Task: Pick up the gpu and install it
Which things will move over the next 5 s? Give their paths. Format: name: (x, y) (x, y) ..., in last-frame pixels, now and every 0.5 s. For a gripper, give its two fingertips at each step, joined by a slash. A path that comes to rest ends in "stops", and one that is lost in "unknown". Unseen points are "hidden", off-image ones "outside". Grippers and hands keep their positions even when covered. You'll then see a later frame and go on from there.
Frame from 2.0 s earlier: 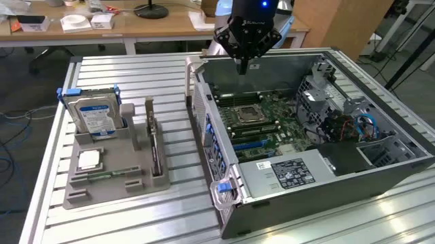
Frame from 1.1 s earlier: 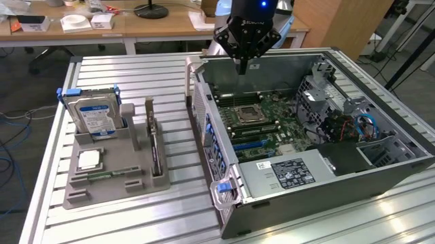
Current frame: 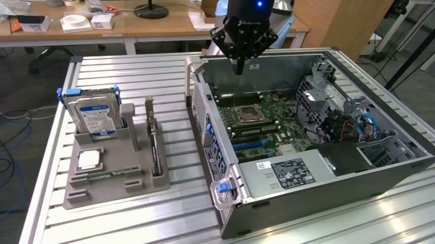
gripper: (237, 74)/(236, 74) (235, 74)/(235, 74) (234, 74)/(234, 74) (233, 74)/(232, 74) (231, 74)/(231, 74) (230, 74)/(230, 74) (229, 75)/(229, 75) (227, 75)/(227, 75) (226, 75)/(226, 75) stops

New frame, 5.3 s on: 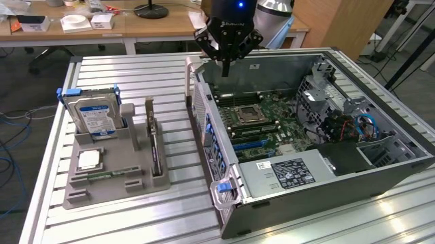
gripper: (223, 75)/(223, 75) (222, 75)/(222, 76) (221, 76)/(221, 76) (220, 76)/(220, 76) (218, 76)/(218, 76) (217, 76)/(216, 76) (215, 76)/(215, 76) (214, 76)/(214, 76) stops

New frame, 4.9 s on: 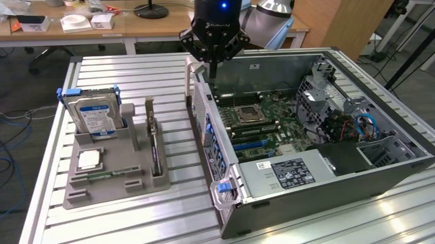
gripper: (211, 77)/(211, 77) (210, 77)/(210, 77) (209, 77)/(209, 77) (208, 77)/(207, 77) (206, 78)/(206, 78) (205, 78)/(205, 78) (204, 78)/(203, 78) (203, 78)/(202, 78) (201, 78)/(200, 78) (199, 78)/(198, 78) (197, 79)/(196, 79)

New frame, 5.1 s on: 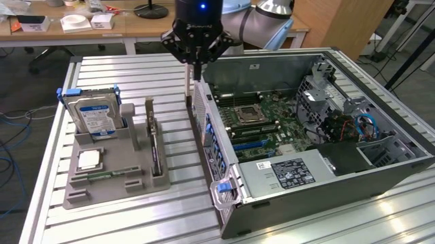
gripper: (196, 79)/(196, 79) (195, 79)/(195, 79) (193, 79)/(193, 79) (192, 79)/(191, 79) (190, 79)/(190, 80) (188, 80)/(188, 80) (187, 80)/(187, 80) (186, 80)/(186, 80) (185, 80)/(184, 80) stops

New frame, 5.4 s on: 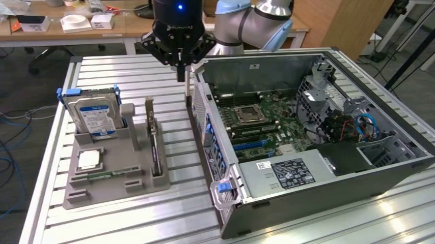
gripper: (181, 81)/(181, 81) (179, 81)/(179, 81) (178, 81)/(178, 81) (177, 81)/(176, 81) (176, 81)/(175, 81) (174, 81)/(174, 81) (173, 81)/(173, 81) (172, 81)/(172, 82) (171, 82)/(171, 82) stops

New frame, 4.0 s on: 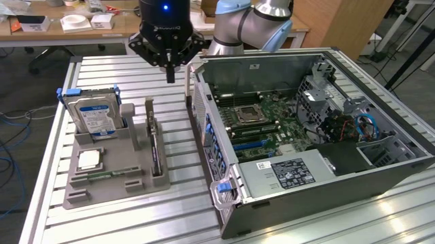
gripper: (171, 82)/(171, 82) (170, 82)/(169, 82) (169, 82)/(168, 82) (168, 82)/(167, 82) (167, 82)/(166, 82) (166, 82)/(165, 82) (165, 82)/(164, 82) (164, 82)/(163, 82) stops

